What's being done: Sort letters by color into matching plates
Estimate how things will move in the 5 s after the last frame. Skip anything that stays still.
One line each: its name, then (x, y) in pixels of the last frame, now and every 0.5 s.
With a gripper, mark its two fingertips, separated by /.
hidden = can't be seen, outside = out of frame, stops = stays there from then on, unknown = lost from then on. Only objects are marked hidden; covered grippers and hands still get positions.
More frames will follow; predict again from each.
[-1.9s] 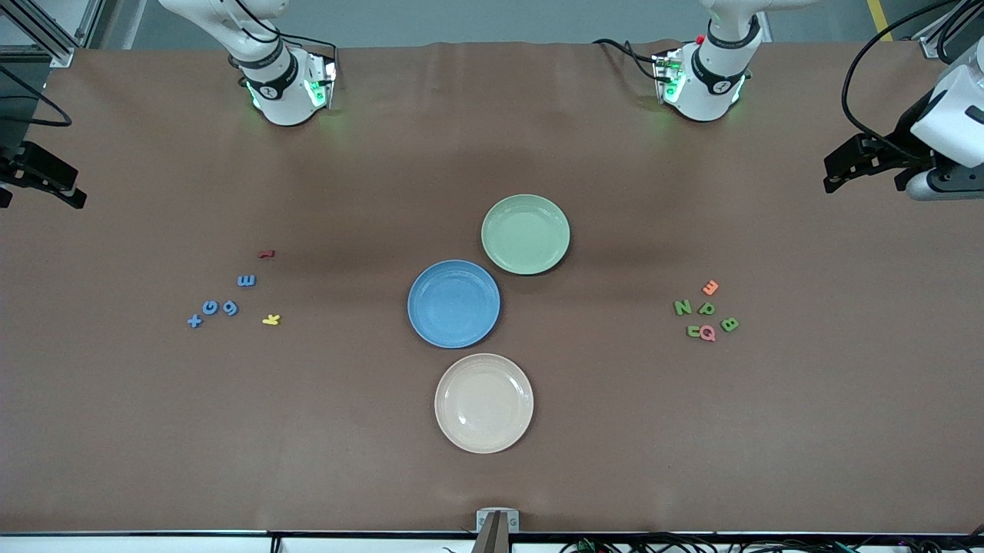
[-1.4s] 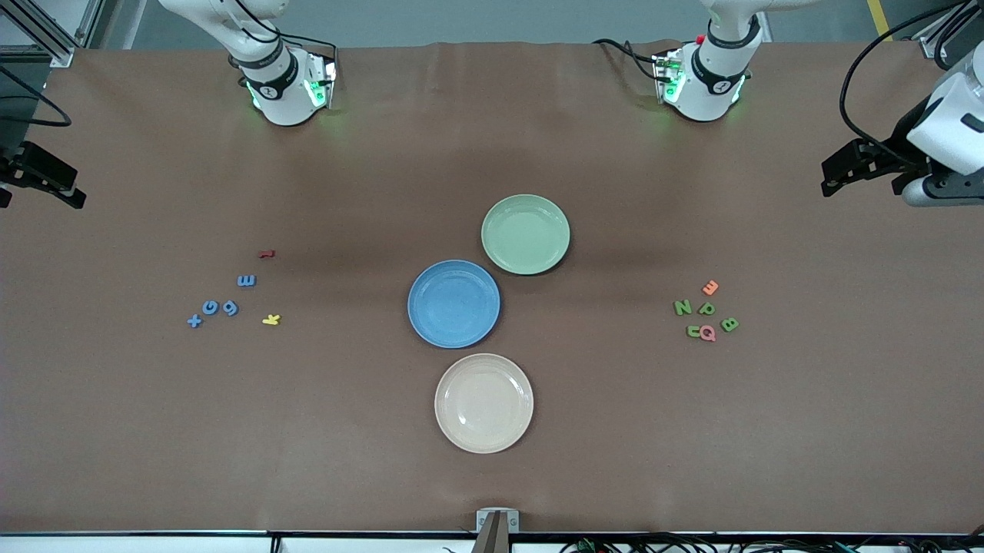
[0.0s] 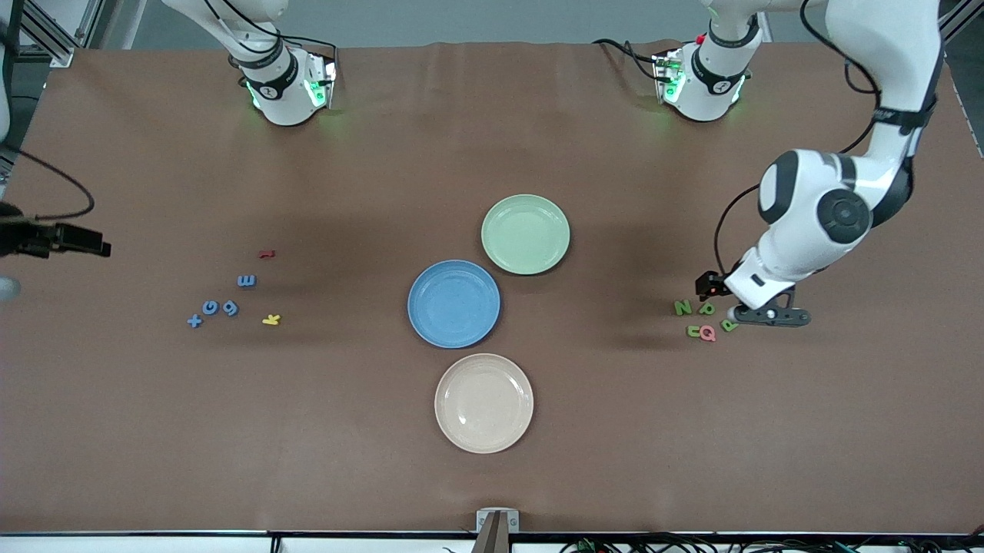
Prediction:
green letter N: (683, 307) (683, 307) (683, 307) (683, 307) (683, 307) hidden hidden hidden hidden (537, 241) (537, 241)
robot's left gripper: (702, 298)/(741, 301) (677, 303)/(707, 306) (669, 307)/(694, 307) (672, 308)/(691, 308) (669, 308)/(683, 308) (611, 281)/(626, 280) (562, 255)/(576, 252) (530, 242)/(544, 238) (519, 256)/(554, 242) (597, 296)/(633, 277) (669, 326)/(705, 308)
robot's right gripper: (52, 254)/(108, 252) (88, 300)/(135, 298) (135, 310)/(176, 308) (163, 314)/(196, 312) (178, 317)/(205, 316) (179, 323)/(205, 322) (183, 323)/(205, 322) (187, 324)/(200, 323) (174, 326)/(188, 325) (218, 299)/(234, 300) (354, 273)/(370, 277)

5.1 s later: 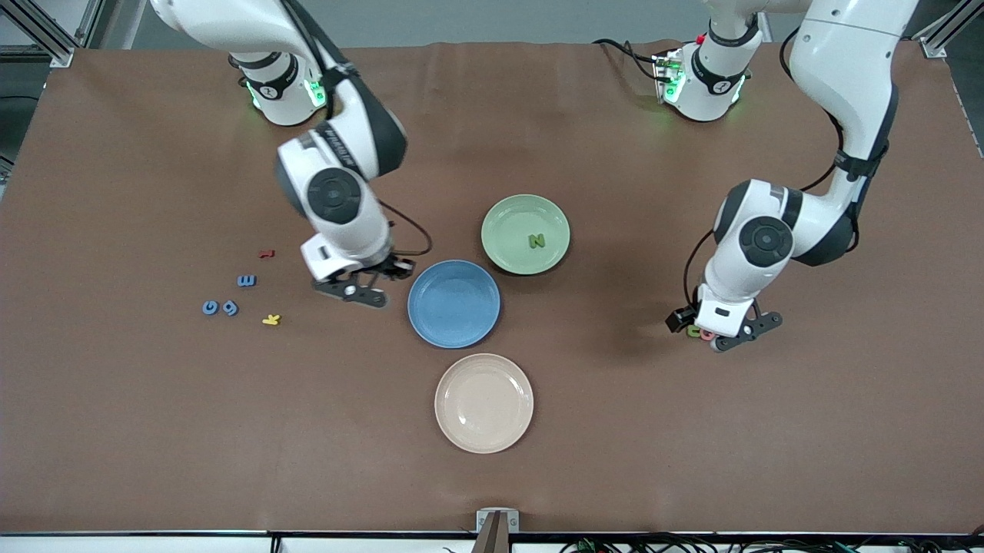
robot's left gripper: (677, 329)/(713, 312) (701, 325)/(730, 319) (696, 319)/(721, 315) (694, 315)/(717, 311) (695, 315)/(712, 312) (693, 317)/(709, 315) (654, 306)/(670, 304) (587, 277)/(603, 273) (528, 247)/(543, 242) (507, 235)/(522, 229) (501, 250)/(535, 233)
robot's right gripper: (378, 271)/(393, 275) (441, 277)/(455, 282) (451, 279)/(465, 283) (432, 270)/(469, 282) (329, 269)/(374, 279) (217, 287)/(264, 289) (162, 300)/(206, 297) (162, 308)/(203, 303) (183, 310)/(213, 307) (192, 309)/(218, 306) (197, 308)/(218, 305)

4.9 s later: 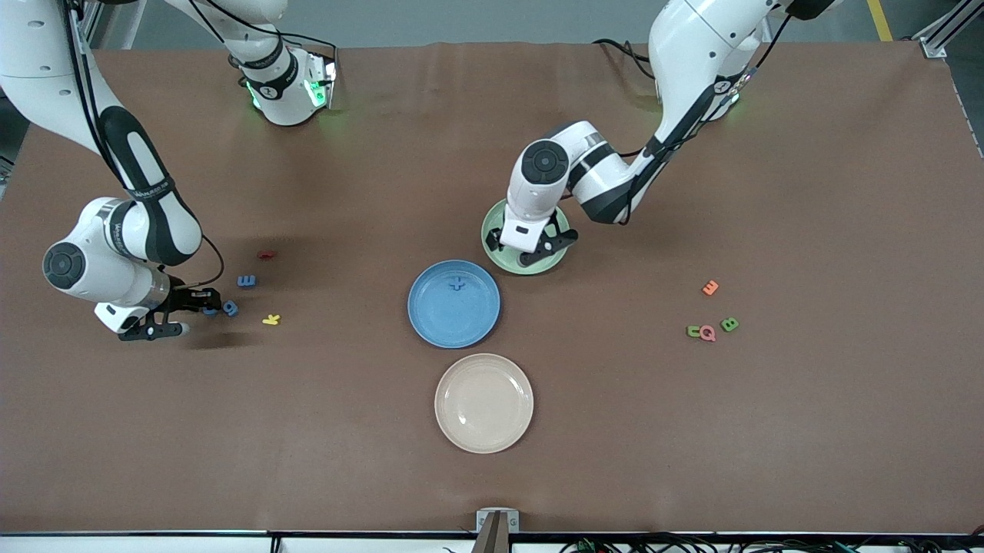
small green letter u: (693, 330) (693, 330) hidden hidden hidden (693, 330) (686, 328) (659, 320) (631, 311) hidden hidden
blue capital G: (211, 307) (211, 307) hidden hidden hidden hidden hidden hidden (477, 300) stops
robot's left gripper: (499, 247)/(533, 230) (570, 306)/(605, 287) (652, 341)/(682, 316) (682, 350)/(699, 316) (685, 347)/(694, 316) (690, 346)/(698, 318) (694, 344)/(700, 321) (694, 339)/(696, 329) (647, 327)/(651, 317) (578, 288)/(583, 279) (529, 245)/(536, 237)
robot's right gripper: (196, 308)/(218, 305) (201, 308)/(217, 306) (203, 308)/(217, 306) (193, 303)/(208, 300) (288, 296)/(305, 296) (411, 282)/(427, 284) (463, 281)/(477, 283) (466, 292)/(480, 295) (460, 291)/(490, 298) (363, 268)/(409, 276) (235, 274)/(283, 278)

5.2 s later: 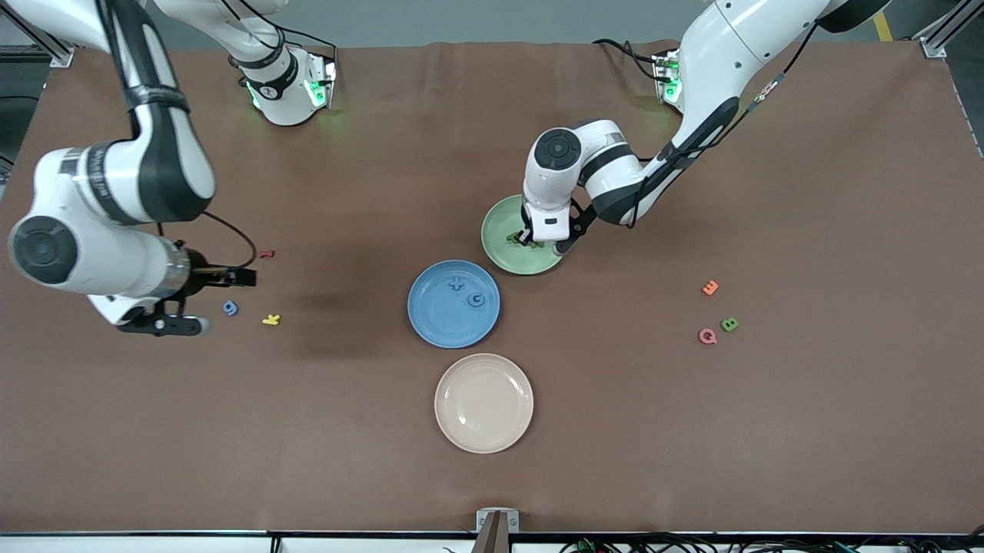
robot's left gripper: (531, 240)/(538, 232) (518, 228)/(532, 211) (543, 268)/(566, 240) (616, 319)/(642, 290) (678, 331)/(708, 308) (719, 331)/(749, 311) (729, 332)/(757, 313) (723, 330)/(749, 313) (723, 328)/(743, 316) (728, 328)/(739, 321) (716, 324)/(729, 318)
robot's right gripper: (204, 278)/(252, 280) (168, 296)/(212, 299) (191, 308)/(230, 308) (203, 311)/(234, 311) (209, 309)/(240, 308) (215, 311)/(244, 310) (218, 311)/(242, 310) (222, 311)/(239, 310) (224, 311)/(238, 310) (213, 309)/(227, 308) (268, 297)/(284, 296)

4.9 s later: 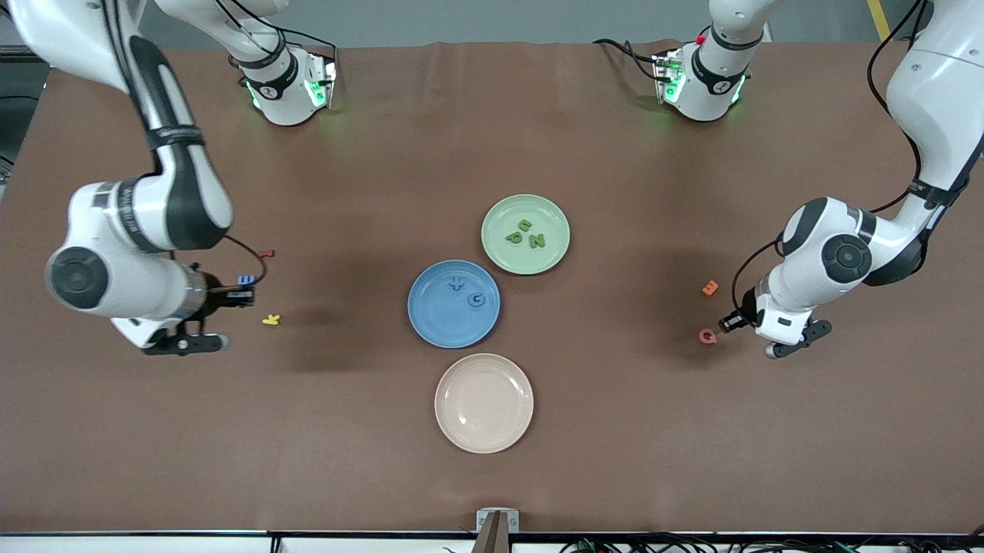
robot's left gripper: (724, 328)/(736, 322) (681, 307)/(695, 301) (638, 279)/(652, 273) (574, 247)/(588, 241) (537, 221)/(550, 215) (542, 224)/(554, 218) (536, 218)/(548, 211) (533, 233)/(560, 216) (538, 261)/(571, 239) (603, 300)/(645, 279) (673, 333)/(722, 319)
robot's right gripper: (237, 301)/(253, 300) (360, 289)/(376, 288) (423, 295)/(437, 294) (432, 300)/(446, 298) (427, 304)/(444, 301) (395, 291)/(436, 286) (287, 272)/(334, 274) (205, 278)/(249, 278) (208, 287)/(249, 284) (201, 294)/(241, 290) (218, 290)/(253, 286)

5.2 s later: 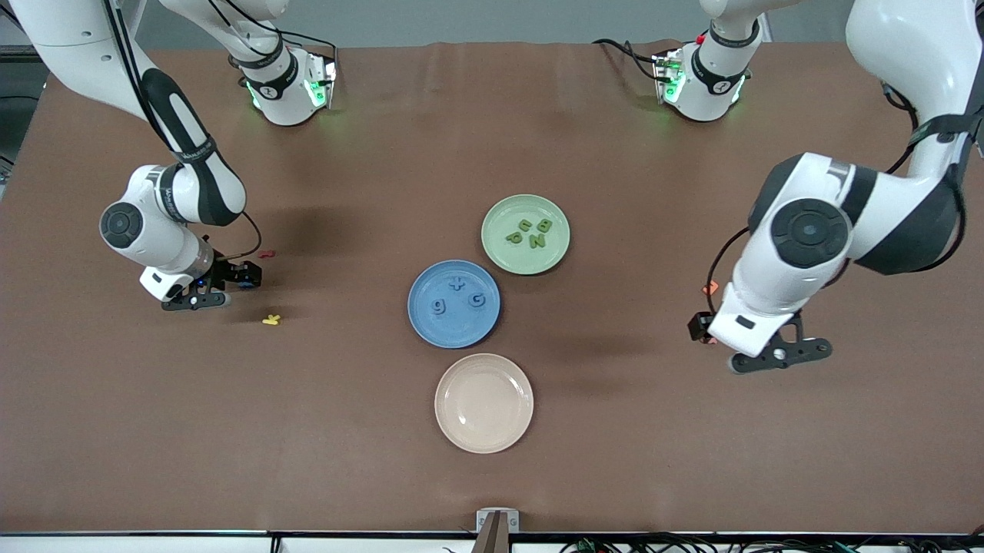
robot's left gripper: (705, 338)/(759, 327) (813, 302)/(873, 294) (835, 233)/(893, 222) (829, 210)/(888, 200) (816, 179)/(879, 172) (833, 147)/(898, 139) (828, 152)/(893, 144) (812, 173)/(876, 167) stops
robot's right gripper: (223, 287)/(257, 282) (228, 284)/(260, 280) (234, 285)/(259, 282) (238, 285)/(254, 283) (233, 291)/(250, 288) (300, 283)/(320, 283) (416, 294)/(434, 297) (436, 319)/(453, 322) (443, 321)/(460, 323) (431, 315)/(467, 321) (364, 244)/(414, 253)

